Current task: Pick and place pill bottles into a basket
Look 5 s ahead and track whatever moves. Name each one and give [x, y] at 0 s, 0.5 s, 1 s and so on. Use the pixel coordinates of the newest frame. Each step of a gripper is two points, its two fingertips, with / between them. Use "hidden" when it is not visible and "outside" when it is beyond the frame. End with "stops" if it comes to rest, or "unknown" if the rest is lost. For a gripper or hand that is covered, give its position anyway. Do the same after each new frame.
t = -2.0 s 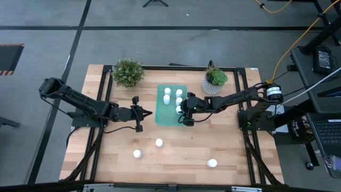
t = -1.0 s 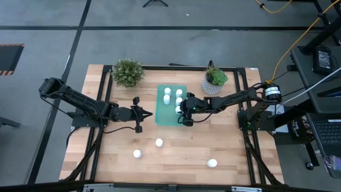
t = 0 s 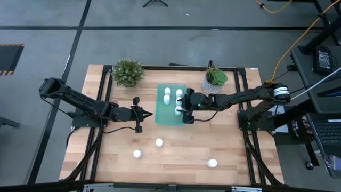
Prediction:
robot's left gripper: [153, 114]/[153, 114] [153, 117]/[153, 120] [151, 127]/[149, 135] [150, 131]/[148, 138] [156, 138]/[154, 145] [161, 140]/[159, 147] [161, 138]/[159, 145] stops
robot's right gripper: [177, 110]/[178, 101] [178, 111]/[179, 104] [175, 110]/[175, 109] stops

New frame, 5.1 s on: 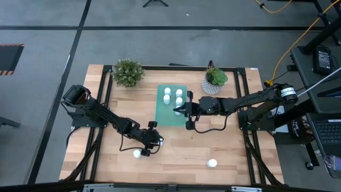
white pill bottle: [159, 142] [155, 139] [147, 131] [153, 117] [159, 109] [164, 103] [166, 105] stops
robot's left gripper: [161, 139]/[160, 144] [156, 136]/[155, 141] [150, 128]/[148, 134] [155, 114]/[154, 120] [165, 104]/[164, 110] [167, 101]/[167, 106] [168, 102]/[168, 107] stops
robot's right gripper: [174, 110]/[174, 110] [174, 110]/[174, 110] [174, 111]/[174, 110] [174, 108]/[174, 108] [177, 101]/[177, 101] [184, 101]/[184, 101] [188, 100]/[188, 100] stops

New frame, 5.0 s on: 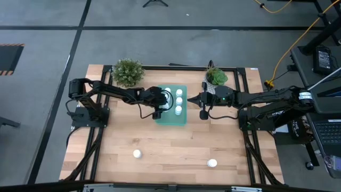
robot's left gripper: [168, 103]/[167, 110] [167, 105]/[166, 112] [153, 106]/[152, 111] [147, 115]/[147, 115] [145, 118]/[145, 118] [147, 118]/[147, 118] [145, 125]/[145, 126] [144, 130]/[144, 130] [147, 125]/[146, 125] stops
robot's right gripper: [188, 100]/[188, 100] [188, 101]/[188, 101] [188, 104]/[188, 104] [188, 105]/[188, 104] [189, 110]/[189, 110] [198, 131]/[198, 131] [208, 147]/[208, 147] [220, 162]/[220, 162] [228, 164]/[228, 164] [223, 164]/[223, 163] [220, 167]/[219, 160]

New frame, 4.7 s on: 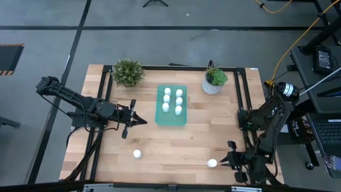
white pill bottle: [212, 163] [212, 163] [212, 163] [212, 163] [212, 163] [212, 163] [212, 163] [204, 152] [196, 142] [188, 131] [182, 121]
robot's right gripper: [221, 165]/[220, 162] [220, 168]/[218, 158] [217, 166]/[215, 156] [215, 168]/[214, 157] [212, 168]/[211, 157] [213, 168]/[212, 158] [212, 166]/[212, 160] [207, 161]/[207, 155] [197, 149]/[196, 143] [188, 135]/[187, 129] [182, 121]/[181, 115]

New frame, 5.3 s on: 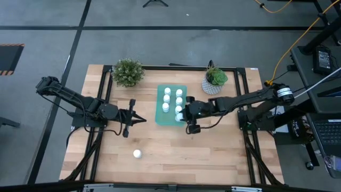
robot's left gripper: [146, 120]/[146, 121] [143, 127]/[143, 127] [142, 129]/[142, 130] [143, 130]/[143, 130] [143, 130]/[143, 130] [143, 130]/[142, 130] [143, 130]/[142, 130] [143, 130]/[142, 130] [143, 130]/[142, 130] [143, 130]/[142, 130] [143, 129]/[141, 135]
robot's right gripper: [181, 120]/[180, 114] [180, 119]/[180, 113] [179, 120]/[179, 114] [177, 120]/[178, 115] [177, 119]/[178, 114] [177, 120]/[177, 115] [177, 121]/[178, 115] [178, 122]/[179, 114] [177, 119]/[178, 111] [181, 111]/[182, 107] [182, 114]/[182, 114]

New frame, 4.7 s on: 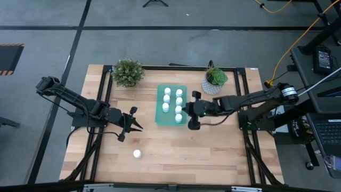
robot's left gripper: [143, 129]/[142, 131] [143, 131]/[138, 139] [143, 139]/[138, 148] [142, 148]/[138, 157] [140, 152]/[137, 161] [141, 150]/[138, 159] [139, 148]/[136, 157] [139, 148]/[136, 157] [138, 150]/[135, 158] stops
robot's right gripper: [183, 110]/[183, 110] [181, 119]/[181, 119] [182, 125]/[182, 125] stops

